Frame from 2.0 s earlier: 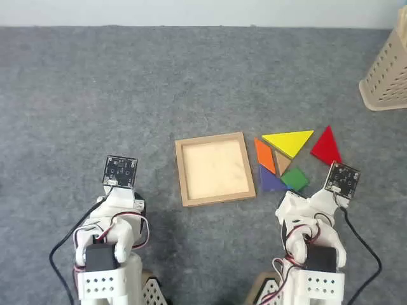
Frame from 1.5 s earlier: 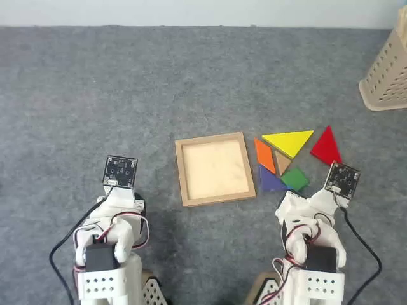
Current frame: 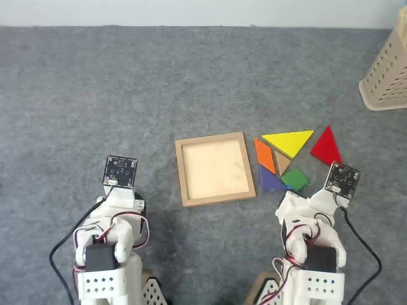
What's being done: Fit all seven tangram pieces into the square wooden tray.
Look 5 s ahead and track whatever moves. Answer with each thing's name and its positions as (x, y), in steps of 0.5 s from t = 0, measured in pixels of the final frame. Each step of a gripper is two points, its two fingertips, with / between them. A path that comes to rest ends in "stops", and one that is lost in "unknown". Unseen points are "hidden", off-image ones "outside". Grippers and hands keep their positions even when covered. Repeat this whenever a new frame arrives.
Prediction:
right gripper: (296, 203)/(301, 205) (296, 203)/(301, 205) (293, 204)/(298, 205) (288, 204)/(293, 206) (291, 200)/(297, 200) (306, 187)/(312, 186) (320, 174)/(328, 172) (315, 164)/(333, 158) (307, 157)/(335, 146) (305, 155)/(335, 146) (305, 154)/(334, 145)

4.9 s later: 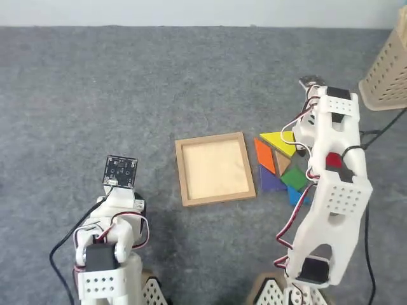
red large triangle: (328, 150) (325, 150) (318, 148) (282, 141) (220, 149) (213, 151) (213, 153) (211, 162) (211, 162) (212, 158) (212, 154)
right gripper: (304, 154)/(335, 146) (307, 151)/(332, 145) (303, 149)/(327, 142) (269, 142)/(290, 132) (211, 163)/(223, 141) (209, 168)/(212, 142) (208, 168)/(212, 142) (210, 166)/(216, 137) (217, 152)/(233, 131) (221, 152)/(234, 137) (226, 152)/(235, 143)

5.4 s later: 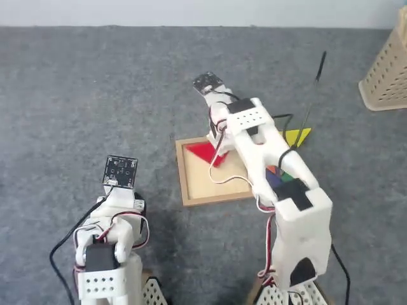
red large triangle: (213, 151) (216, 156) (216, 156) (222, 168) (224, 169) (225, 168) stops
square wooden tray: (215, 169) (217, 169) (217, 170) (223, 183) (226, 186) stops
purple medium triangle: (270, 181) (268, 181) (268, 182) (272, 184) (275, 185) (277, 184) stops
right gripper: (229, 151)/(235, 147) (243, 158)/(248, 156) (246, 162)/(251, 159) (254, 174)/(259, 172) (248, 172)/(254, 169) (239, 165)/(244, 163) (229, 159)/(234, 156) (254, 152)/(259, 150) (273, 147)/(278, 145) (290, 135)/(300, 134) (291, 132)/(309, 139)

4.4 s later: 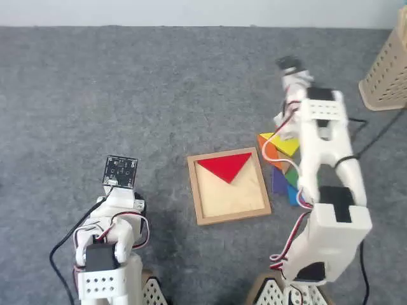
yellow large triangle: (287, 140) (294, 140) (301, 141) (313, 148) (316, 150) (316, 151) (311, 146) (284, 148) (229, 172) (221, 181) (215, 187)
right gripper: (289, 135)/(298, 133) (290, 133)/(308, 138) (293, 132)/(318, 145) (302, 143)/(331, 156) (304, 146)/(334, 159) (304, 148)/(329, 160) (299, 144)/(320, 152) (271, 147)/(292, 149) (218, 175)/(238, 167) (210, 186)/(230, 176) (205, 193)/(225, 182)

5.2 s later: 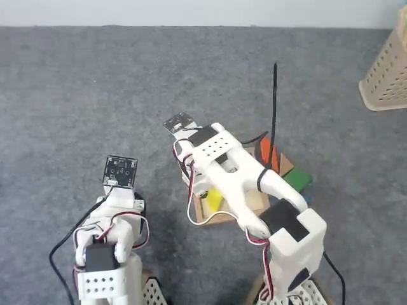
right gripper: (204, 195)/(223, 183) (202, 193)/(223, 186) (201, 194)/(231, 184) (205, 190)/(231, 182) (217, 188)/(228, 183) (224, 185)/(230, 182) (224, 184)/(230, 181) (233, 173)/(242, 170) (249, 156)/(264, 151) (259, 150)/(276, 145) (265, 152)/(280, 148)

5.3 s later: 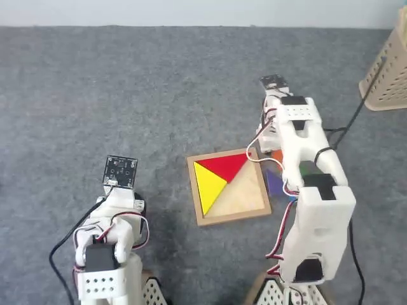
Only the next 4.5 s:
orange parallelogram: (275, 152) (256, 164) (244, 173) (239, 175) (235, 177) (243, 177) (249, 180) (233, 197) hidden hidden
right gripper: (268, 153)/(282, 150) (249, 166)/(264, 161) (236, 175)/(251, 168) (231, 177)/(246, 170) (227, 179)/(242, 172) (235, 177)/(250, 171) (242, 179)/(256, 173) (230, 204)/(237, 190) (227, 211)/(232, 195) (227, 214)/(231, 197)

